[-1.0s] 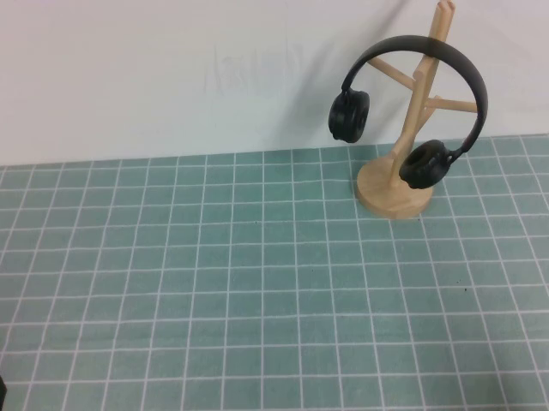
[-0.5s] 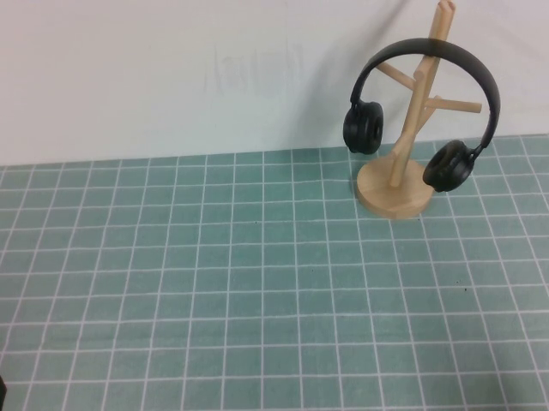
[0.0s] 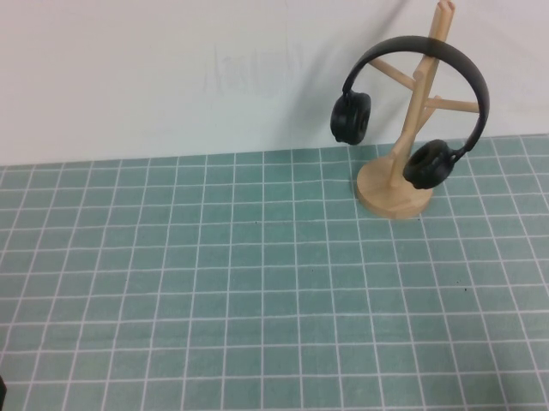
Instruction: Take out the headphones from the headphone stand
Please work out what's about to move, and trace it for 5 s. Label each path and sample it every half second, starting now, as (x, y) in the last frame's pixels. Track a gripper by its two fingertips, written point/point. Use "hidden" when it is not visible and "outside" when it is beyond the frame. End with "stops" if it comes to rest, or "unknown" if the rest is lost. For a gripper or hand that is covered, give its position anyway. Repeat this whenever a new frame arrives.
black headphones: (410, 112) (410, 112) (413, 113) (416, 114) (419, 115) (419, 114) (418, 113) (417, 112) (419, 124) (384, 172) (310, 275)
robot's right gripper: outside outside outside outside (499, 210)/(502, 208) (453, 103)/(495, 67) (467, 86)/(504, 53) (462, 73)/(487, 47) (474, 63)/(478, 59) (497, 52)/(502, 48) (346, 232)/(349, 228)

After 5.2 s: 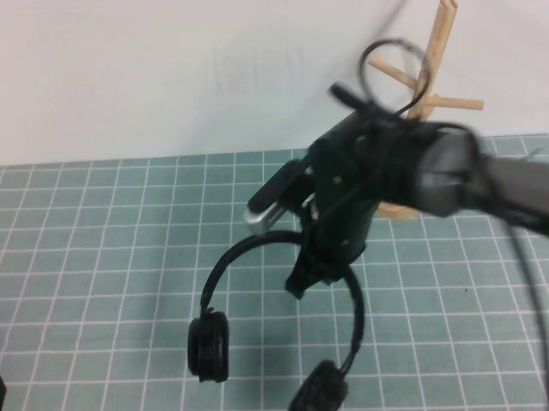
robot's right gripper: (328, 273)/(331, 269) (313, 278)/(316, 275) (316, 280)/(330, 264) (357, 256)/(358, 255) (463, 304)/(463, 304) (527, 278)/(527, 278) outside outside outside outside outside

